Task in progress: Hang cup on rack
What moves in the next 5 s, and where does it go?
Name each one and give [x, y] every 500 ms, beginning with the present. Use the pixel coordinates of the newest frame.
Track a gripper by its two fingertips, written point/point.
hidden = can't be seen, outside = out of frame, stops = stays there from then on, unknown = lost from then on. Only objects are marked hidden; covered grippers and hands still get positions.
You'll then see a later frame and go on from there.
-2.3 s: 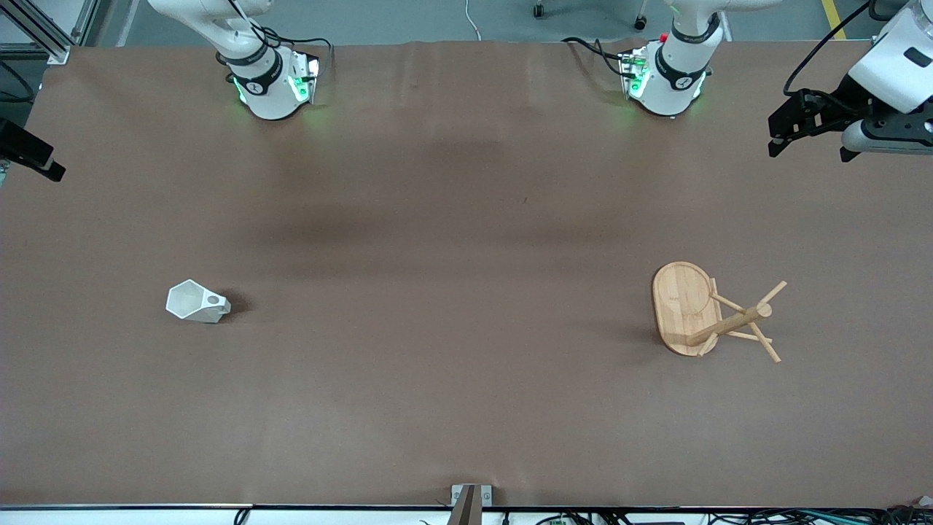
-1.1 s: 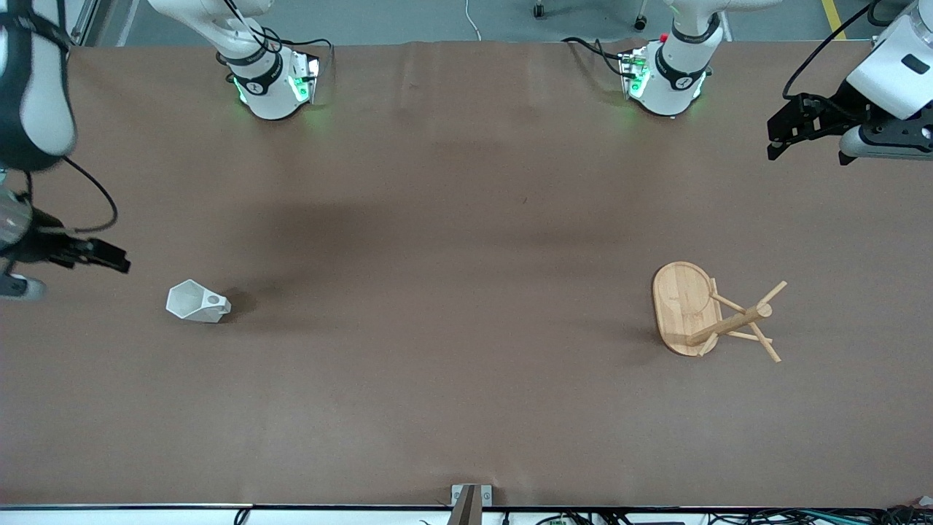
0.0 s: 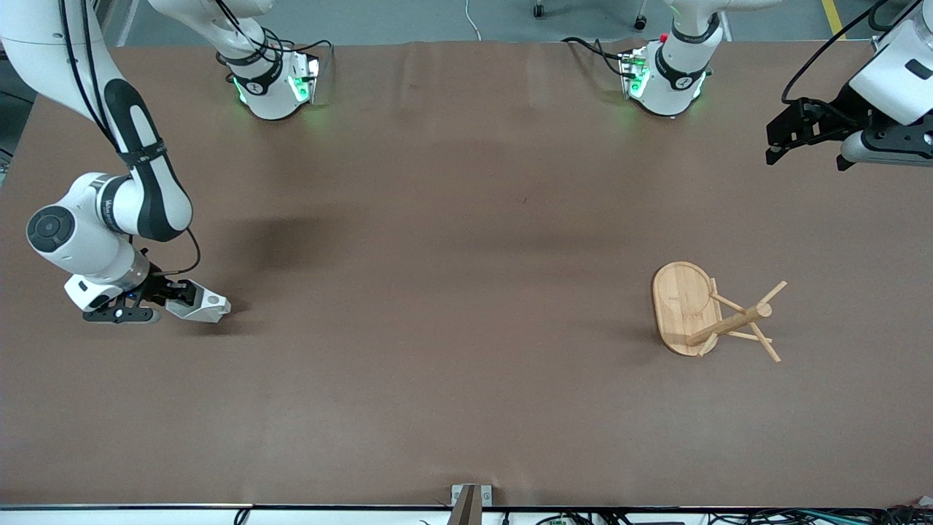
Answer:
white faceted cup: [197, 302] [197, 303] [205, 294] [257, 275] [378, 245] [462, 223] [496, 214] [502, 213] stops
robot's left gripper: [771, 160]/[836, 165] [771, 160]/[836, 166] [772, 160]/[837, 165] [773, 159]/[839, 164] [774, 159]/[840, 164] [773, 159]/[839, 164] [711, 168]/[771, 181] [569, 125]/[618, 158] [520, 138]/[554, 187] [516, 170]/[542, 221] [506, 180]/[530, 230]
robot's right gripper: [161, 301]/[188, 301] [176, 303]/[179, 303] [180, 297]/[182, 297] [236, 278]/[237, 278] [370, 245]/[371, 244] [463, 229]/[464, 229] [489, 215]/[490, 214] [491, 217]/[492, 217] [493, 216]/[494, 215] [496, 213]/[496, 212] [501, 211]/[501, 210]

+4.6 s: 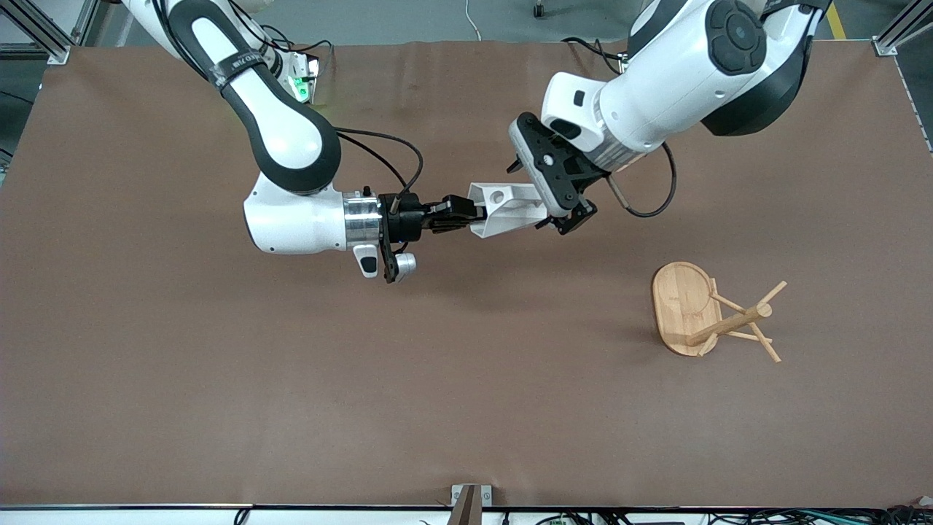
white faceted cup: [507, 210] [509, 209] [506, 211] [507, 215] [512, 221] [541, 235] [572, 250] [623, 264] [657, 276] [661, 285] [671, 298]
robot's left gripper: [513, 172]/[539, 223] [506, 181]/[529, 231] [506, 186]/[525, 228] [509, 186]/[528, 227] [517, 194]/[537, 234] [530, 203]/[565, 231] [556, 217]/[594, 235] [616, 239]/[651, 257] [647, 247]/[680, 264] [654, 261]/[686, 278] [660, 274]/[694, 290]
robot's right gripper: [496, 212]/[497, 211] [500, 213]/[501, 212] [499, 216]/[499, 215] [496, 215]/[504, 208] [416, 258]/[444, 244] [235, 291]/[278, 291] [64, 264]/[122, 273] outside/[55, 184] outside/[61, 179] stops

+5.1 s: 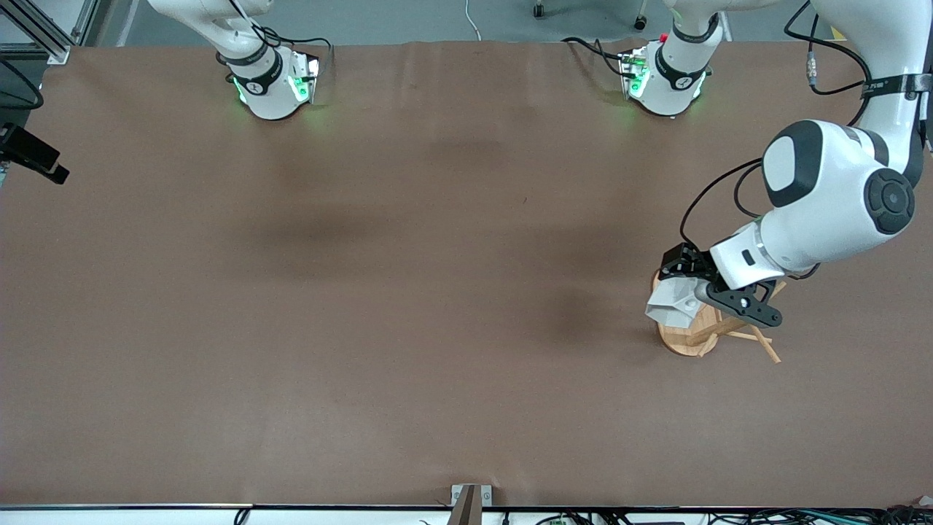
white faceted cup: [674, 300] [691, 308] [697, 309] [704, 320] [704, 317] [704, 314] [714, 322] stops
robot's left gripper: [663, 276]/[697, 292] [679, 282]/[712, 298] [684, 284]/[718, 299] [682, 282]/[723, 300] [681, 282]/[722, 301] [675, 276]/[717, 295] [701, 226]/[749, 245] [750, 207]/[810, 221] [770, 178]/[835, 188] [769, 160]/[834, 166] [762, 165]/[825, 173]

